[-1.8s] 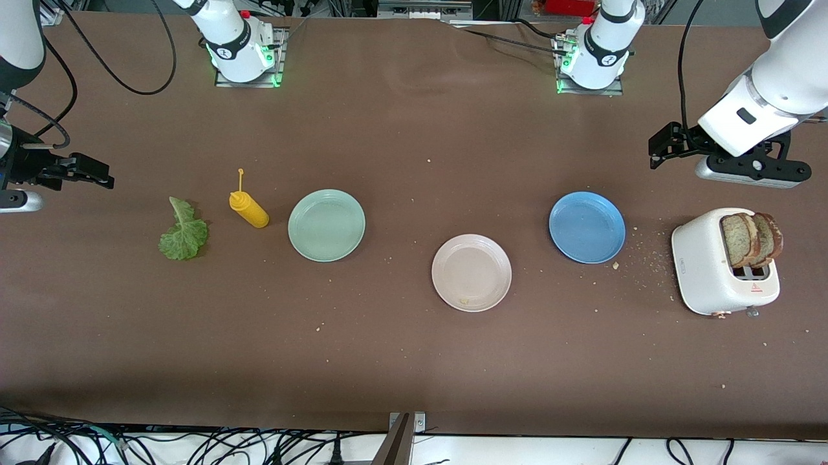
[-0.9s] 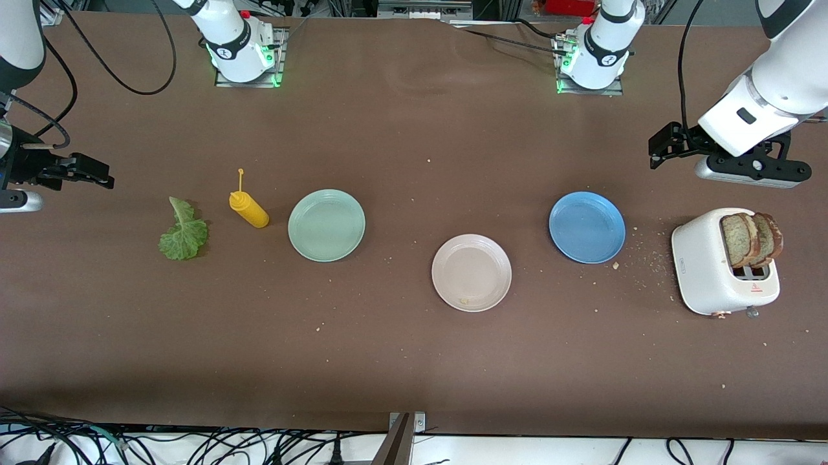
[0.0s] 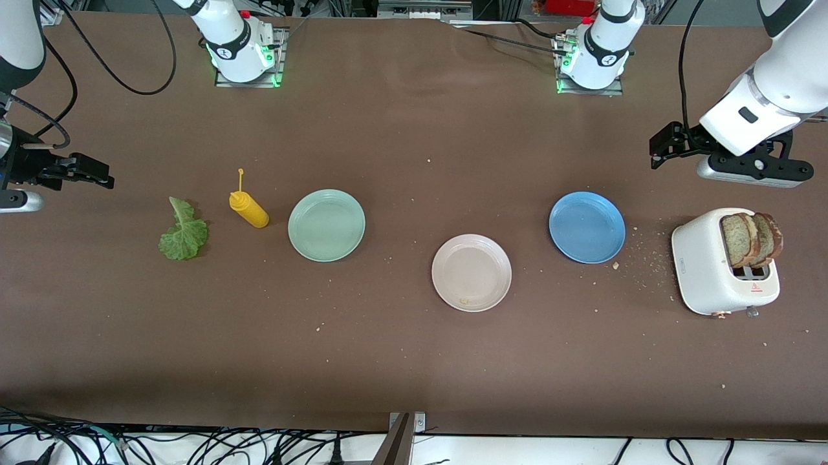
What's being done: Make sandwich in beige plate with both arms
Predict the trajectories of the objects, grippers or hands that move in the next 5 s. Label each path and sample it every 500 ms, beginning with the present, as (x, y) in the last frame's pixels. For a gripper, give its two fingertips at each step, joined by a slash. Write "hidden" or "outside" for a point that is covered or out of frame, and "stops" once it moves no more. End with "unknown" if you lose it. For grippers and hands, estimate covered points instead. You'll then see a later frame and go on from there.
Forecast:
robot's left gripper: (655, 164)/(707, 170) (655, 164)/(707, 170) (655, 164)/(707, 171) (654, 165)/(707, 172) (655, 165)/(707, 172) (655, 165)/(707, 172) (655, 165)/(707, 172) (661, 167)/(713, 172) (682, 181)/(732, 183) (713, 212)/(760, 210) (744, 224)/(791, 223)

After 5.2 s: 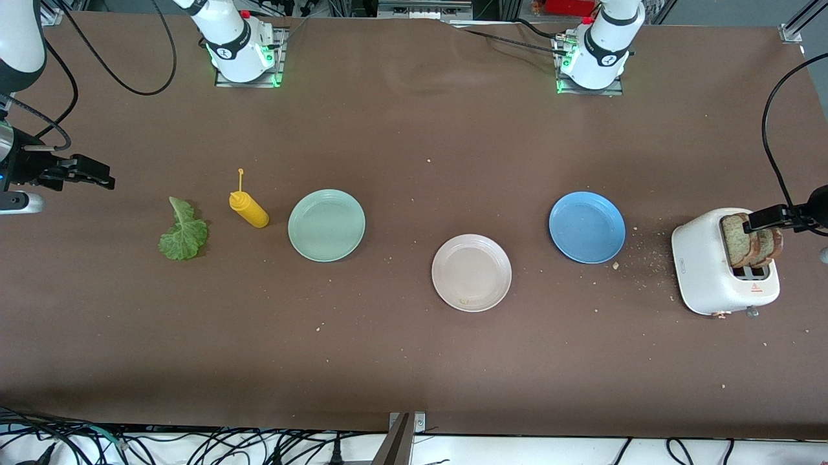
slice of bread: (732, 240) (732, 240) (732, 240) (732, 240) (734, 240) (737, 240) (750, 237) (742, 235) (670, 233) (587, 231) (538, 239)
robot's left gripper: (746, 227)/(793, 226) (739, 240)/(786, 240) (727, 236)/(772, 236) (719, 238)/(760, 238) (731, 235)/(746, 235) (738, 235)/(742, 235) (758, 231)/(762, 230) (768, 219)/(773, 219) (690, 223)/(694, 223) (594, 221)/(596, 221) (546, 232)/(548, 231)

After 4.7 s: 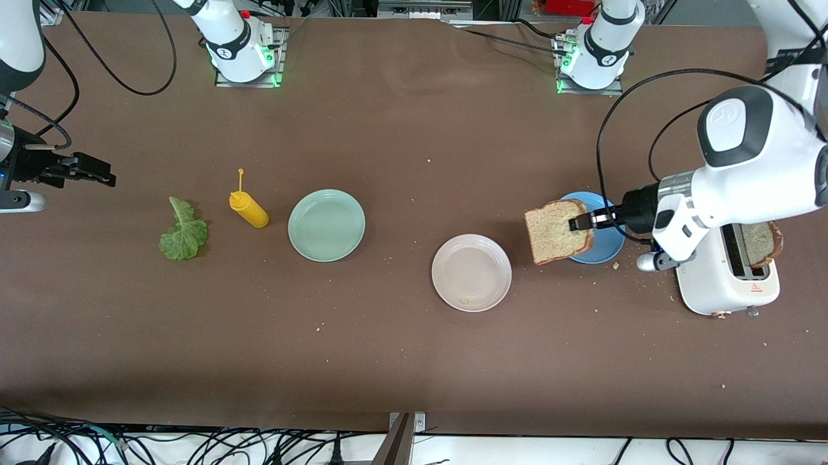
slice of bread: (558, 231) (520, 247) (495, 257) (482, 260) (475, 266) (471, 269) stops
robot's left gripper: (569, 224)/(572, 224) (527, 242)/(529, 242) (503, 253)/(505, 253) (491, 256)/(493, 256) (485, 262)/(487, 263) (478, 263)/(490, 266) (486, 265)/(509, 278) (512, 260)/(536, 275) (561, 245)/(594, 265) (647, 236)/(693, 254) (695, 226)/(747, 240)

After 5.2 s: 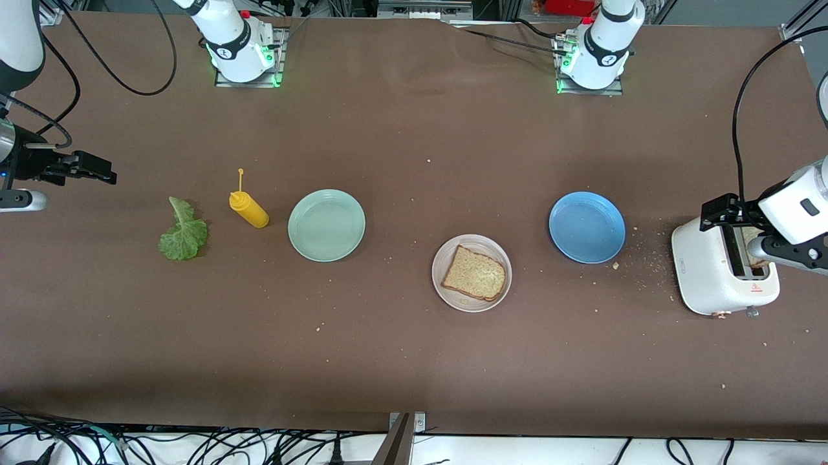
robot's left gripper: (704, 225)/(756, 239) (708, 230)/(761, 237) (710, 231)/(764, 236) (712, 224)/(765, 229) (708, 211)/(760, 216) (693, 197)/(744, 201) (691, 195)/(742, 199) stops
robot's right gripper: (65, 181)/(112, 180) (65, 181)/(112, 180) (65, 181)/(112, 180) (65, 181)/(112, 180) (88, 192)/(132, 189) (118, 208)/(156, 194) (161, 216)/(173, 182) (203, 222)/(201, 186) (228, 219)/(224, 184) (242, 219)/(238, 186) (253, 223)/(250, 190)

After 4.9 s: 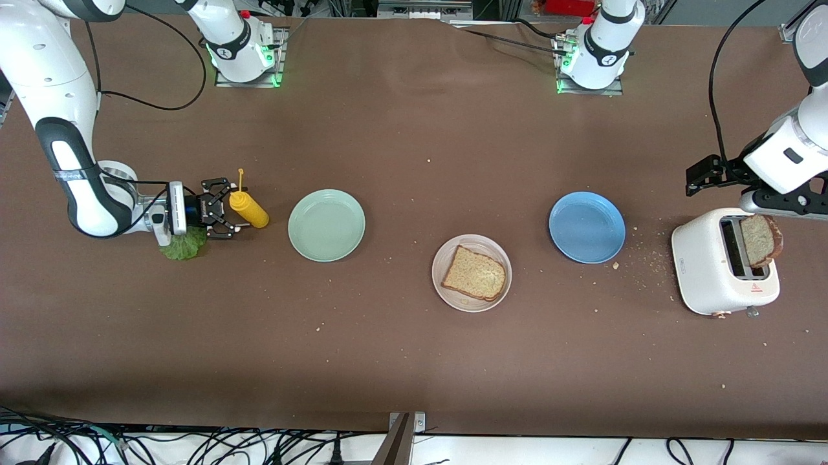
yellow mustard bottle: (248, 208) (250, 208) (252, 225) (278, 246) (324, 248) (378, 242) (403, 244) (405, 254) (400, 262) (376, 263) (279, 255)
robot's right gripper: (250, 222)/(247, 189) (264, 219)/(263, 197) (263, 232)/(262, 223) (279, 251)/(279, 246) (323, 255)/(325, 250) (383, 246)/(384, 242) (384, 258)/(385, 254) (393, 265)/(393, 261) (390, 269)/(390, 265) (357, 274)/(358, 269) (279, 256)/(279, 251)

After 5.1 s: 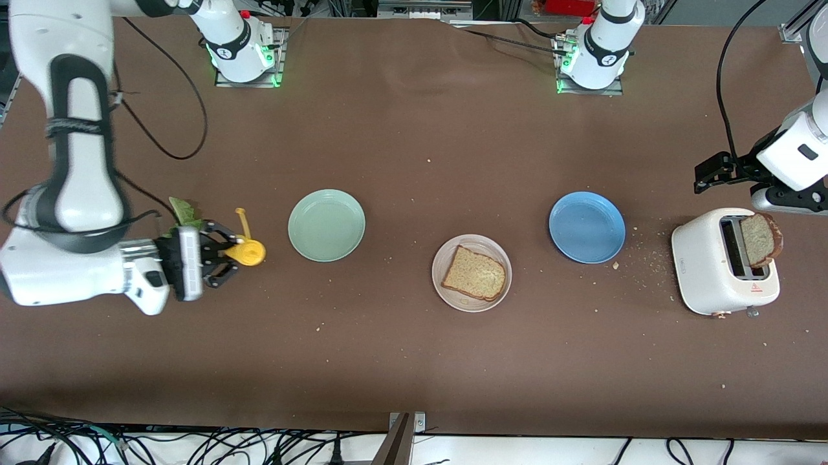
yellow mustard bottle: (247, 252) (237, 209) (234, 193) stops
robot's right gripper: (256, 250)/(255, 245) (246, 210)/(245, 205) (250, 189)/(248, 185) (253, 198)/(253, 194) (255, 201)/(254, 197) (255, 201)/(255, 197) (255, 201)/(255, 197) (256, 201)/(255, 198) (256, 203)/(256, 196) (255, 218)/(251, 191) (217, 221)/(213, 190)

